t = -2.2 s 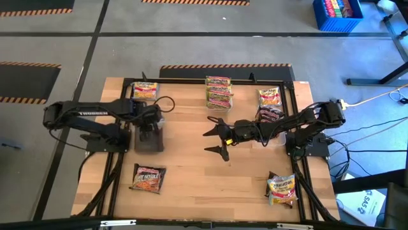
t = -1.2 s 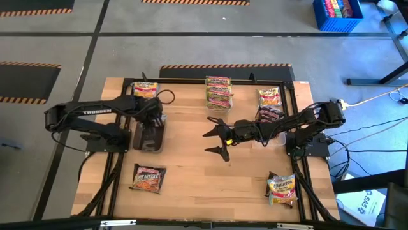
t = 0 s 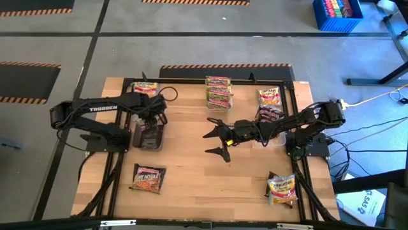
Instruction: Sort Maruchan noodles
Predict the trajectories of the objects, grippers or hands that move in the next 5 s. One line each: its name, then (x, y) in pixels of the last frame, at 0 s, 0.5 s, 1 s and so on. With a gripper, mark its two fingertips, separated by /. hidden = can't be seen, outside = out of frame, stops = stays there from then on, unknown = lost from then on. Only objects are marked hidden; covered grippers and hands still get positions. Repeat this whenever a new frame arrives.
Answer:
yellow Maruchan noodle packet: (145, 91) (145, 91) (145, 91) (145, 91) (151, 93) (159, 95) (168, 97) (180, 112) (194, 133) (203, 146) (202, 144)
robot's left gripper: (151, 113)/(154, 120) (159, 111)/(162, 118) (174, 110)/(177, 117) (159, 89)/(164, 93) (146, 87)/(151, 89) (141, 88)/(145, 90) (161, 91)/(165, 94) (180, 106)/(183, 109) (193, 129)/(196, 133) (195, 142)/(197, 147) (196, 148)/(198, 153)
robot's right gripper: (205, 151)/(203, 138) (205, 150)/(203, 138) (206, 150)/(205, 138) (209, 150)/(209, 139) (211, 147)/(211, 143) (211, 145)/(211, 143) (211, 145)/(211, 143) (211, 145)/(211, 144) (213, 146)/(213, 144) (214, 146)/(214, 145) (212, 138)/(215, 130)

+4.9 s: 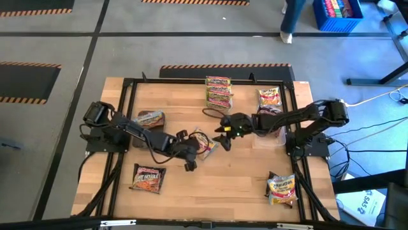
yellow Maruchan noodle packet: (202, 144) (201, 144) (201, 146) (202, 145) (204, 144) (205, 143) (207, 145) (207, 145) (208, 144) (211, 140) (213, 133)
robot's left gripper: (196, 148)/(198, 153) (193, 150)/(194, 155) (193, 150)/(194, 155) (193, 150)/(195, 155) (187, 146)/(188, 151) (194, 139)/(196, 147) (195, 141)/(198, 152) (198, 144)/(199, 152) (199, 145)/(200, 150) (206, 140)/(207, 147) (210, 132)/(211, 139)
robot's right gripper: (212, 139)/(215, 132) (207, 142)/(210, 134) (201, 149)/(203, 141) (200, 149)/(201, 145) (203, 146)/(203, 143) (205, 149)/(204, 144) (204, 151)/(203, 146) (202, 150)/(201, 144) (207, 152)/(205, 142) (222, 151)/(221, 139) (212, 144)/(211, 131)

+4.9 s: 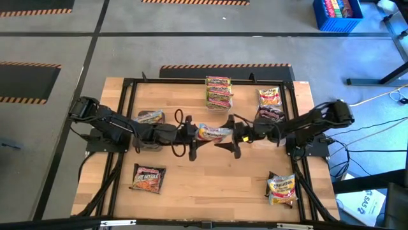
yellow Maruchan noodle packet: (214, 133) (213, 132) (210, 135) (204, 138) (201, 139) (200, 139) (189, 138) (161, 130) (151, 125) stops
robot's left gripper: (210, 133)/(211, 140) (210, 130)/(212, 137) (194, 133)/(194, 143) (197, 127)/(197, 137) (201, 138)/(201, 148) (201, 139)/(201, 144) (190, 136)/(191, 140) (160, 125)/(161, 129) (150, 122)/(151, 126) (153, 121)/(154, 125) (154, 122)/(156, 125)
robot's right gripper: (214, 144)/(213, 132) (209, 139)/(209, 131) (209, 141)/(209, 136) (202, 146)/(201, 141) (200, 145)/(200, 141) (200, 145)/(200, 140) (206, 150)/(205, 138) (210, 148)/(209, 136) stops

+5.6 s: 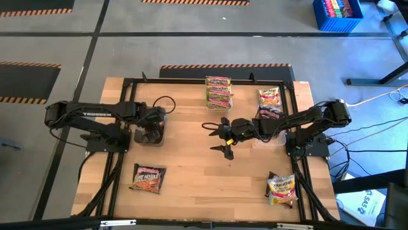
robot's left gripper: (153, 121)/(155, 126) (150, 117)/(153, 123) (153, 114)/(156, 120) (157, 114)/(160, 120) (159, 128)/(161, 134) (149, 120)/(153, 125) (149, 117)/(152, 123) (164, 113)/(168, 119) (193, 132)/(195, 138) (199, 145)/(201, 151) (200, 146)/(202, 152)
robot's right gripper: (210, 148)/(210, 136) (210, 148)/(209, 136) (209, 148)/(209, 136) (210, 148)/(210, 136) (210, 147)/(210, 135) (210, 147)/(210, 135) (211, 147)/(210, 136) (224, 152)/(224, 141) (259, 174)/(258, 163) (272, 174)/(272, 164) (274, 184)/(271, 175)

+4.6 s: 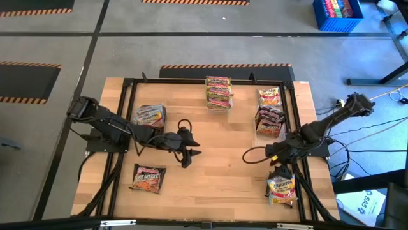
yellow Maruchan noodle packet: (282, 190) (282, 190) (282, 190) (271, 188) (260, 186) (258, 187) (259, 188) (237, 177) (232, 174) (230, 172) (226, 149)
robot's right gripper: (272, 176)/(271, 167) (274, 185)/(271, 176) (277, 192)/(272, 184) (272, 187)/(272, 186) (257, 175)/(257, 175) (240, 159)/(240, 157) (263, 193)/(263, 185) (229, 171)/(230, 165) (221, 162)/(220, 156) (235, 181)/(235, 180) (217, 154)/(217, 154)

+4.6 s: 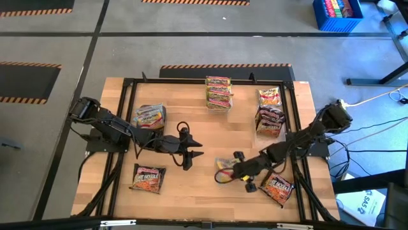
yellow Maruchan noodle packet: (229, 171) (225, 149) (223, 149) (224, 149) (224, 149) (225, 149) (225, 149) (223, 149) (219, 147) (214, 144) (210, 141)
robot's left gripper: (202, 146)/(204, 153) (203, 146)/(204, 152) (204, 143)/(206, 149) (216, 147)/(217, 153) (215, 149)/(217, 155) (215, 149)/(217, 155) (217, 148)/(219, 154) (216, 148)/(217, 155) (201, 140)/(202, 146) (204, 138)/(205, 144) (202, 136)/(204, 145)
robot's right gripper: (232, 178)/(232, 178) (215, 152)/(215, 152) (218, 149)/(218, 149) (235, 141)/(238, 135) (230, 150)/(235, 142) (225, 157)/(229, 151) (219, 150)/(224, 146) (220, 150)/(222, 146) (218, 147)/(218, 144) (210, 145)/(210, 140) (210, 144)/(209, 140)

